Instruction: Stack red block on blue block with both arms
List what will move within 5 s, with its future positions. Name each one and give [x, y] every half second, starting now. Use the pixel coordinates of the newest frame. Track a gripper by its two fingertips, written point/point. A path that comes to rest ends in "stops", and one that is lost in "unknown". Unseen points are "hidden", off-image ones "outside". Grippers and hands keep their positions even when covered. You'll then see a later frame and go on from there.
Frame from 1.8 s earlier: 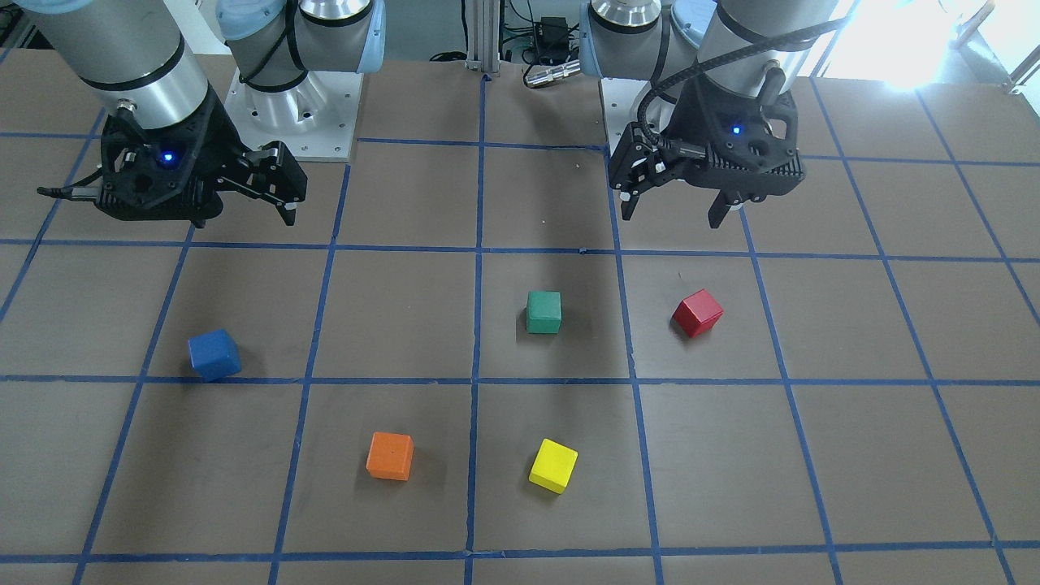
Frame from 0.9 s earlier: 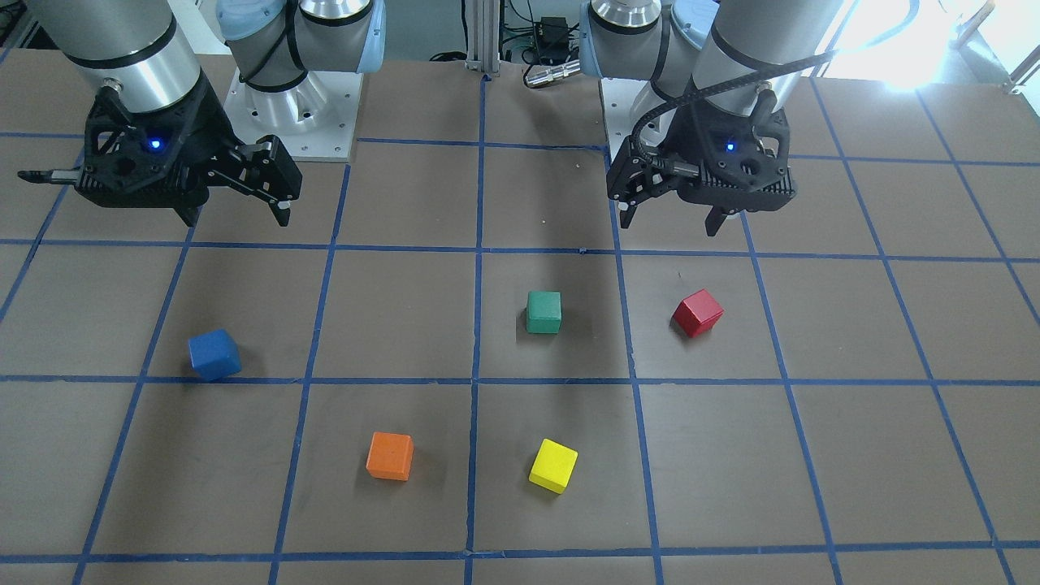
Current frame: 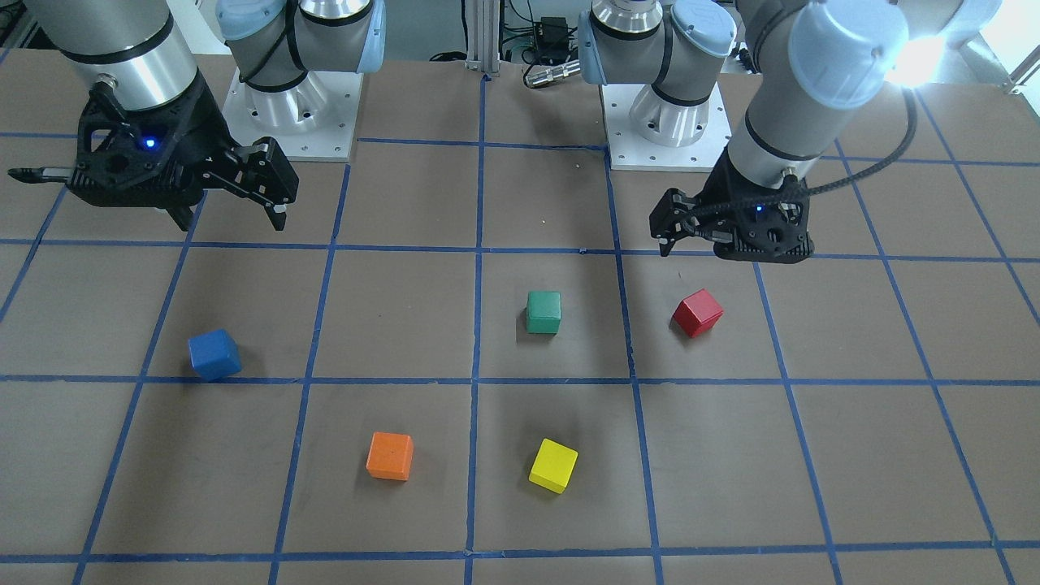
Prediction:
red block: [697, 314] [697, 314] [697, 314] [701, 316] [688, 321] [613, 333] [538, 345] [487, 346] [444, 344] [414, 343] [414, 343]
robot's left gripper: [732, 250]/[663, 245] [744, 283]/[689, 288] [734, 295]/[684, 304] [723, 301]/[677, 312] [716, 311]/[688, 318] [708, 341]/[673, 343] [585, 343]/[547, 339] [481, 340]/[446, 337] [445, 343]/[411, 339] [439, 338]/[405, 334] [458, 330]/[401, 325]

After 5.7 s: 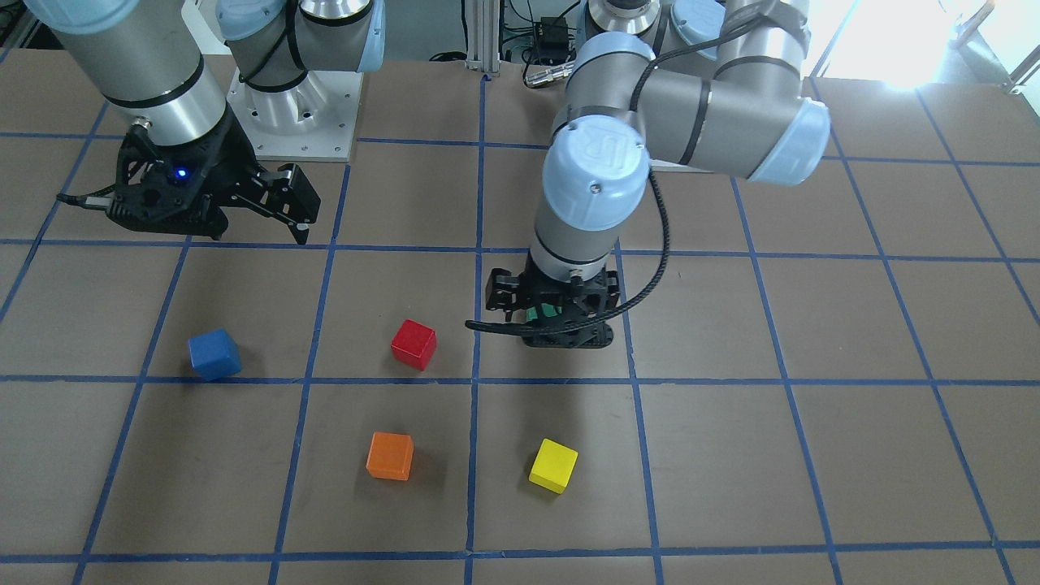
red block: [414, 343] [414, 343] [414, 343] [414, 343] [414, 344] [413, 347] [381, 343] [325, 334] [270, 325] [226, 320] [198, 320]
robot's left gripper: [605, 312]/[537, 312] [705, 275]/[632, 275] [723, 248]/[649, 248] [721, 245]/[647, 245] stops
robot's right gripper: [317, 245]/[241, 241] [380, 275]/[313, 271] [434, 298]/[373, 290] [448, 323]/[391, 312] [447, 342]/[391, 330] [444, 346]/[391, 334] [434, 348]/[402, 340] [403, 345]/[369, 338] [318, 324]/[279, 326] [234, 308]/[193, 317] [214, 309]/[175, 322]

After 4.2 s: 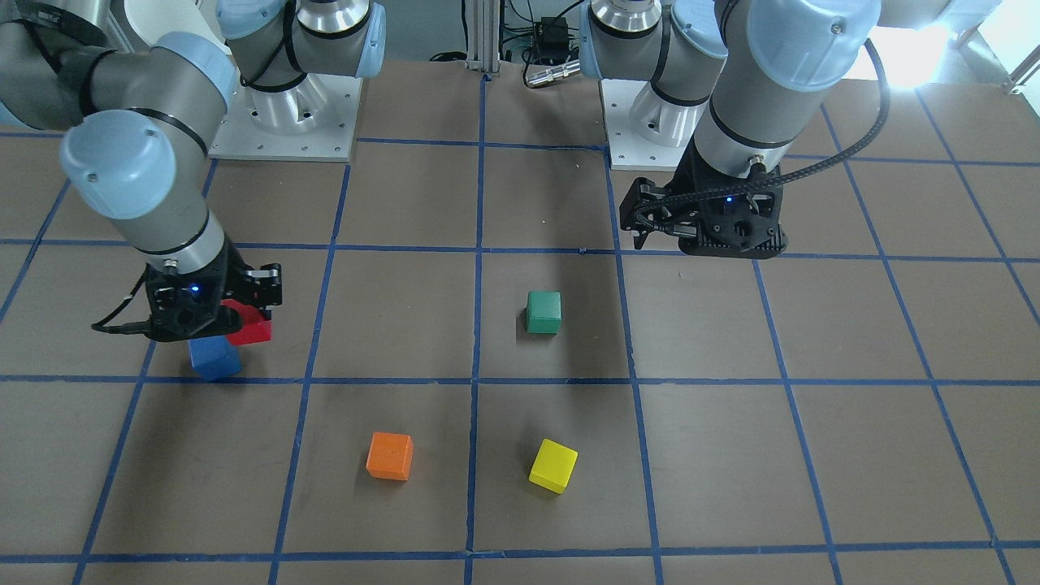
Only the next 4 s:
red block: [247, 322] [211, 318] [199, 325] [200, 338] stops
robot's right gripper: [278, 317]/[237, 322] [221, 305]/[181, 316] [214, 315]/[175, 328] [216, 331]/[177, 342] [219, 331]/[180, 340] [227, 328]/[169, 343] [207, 329]/[134, 344] [269, 289]/[190, 297] [322, 246]/[238, 252]

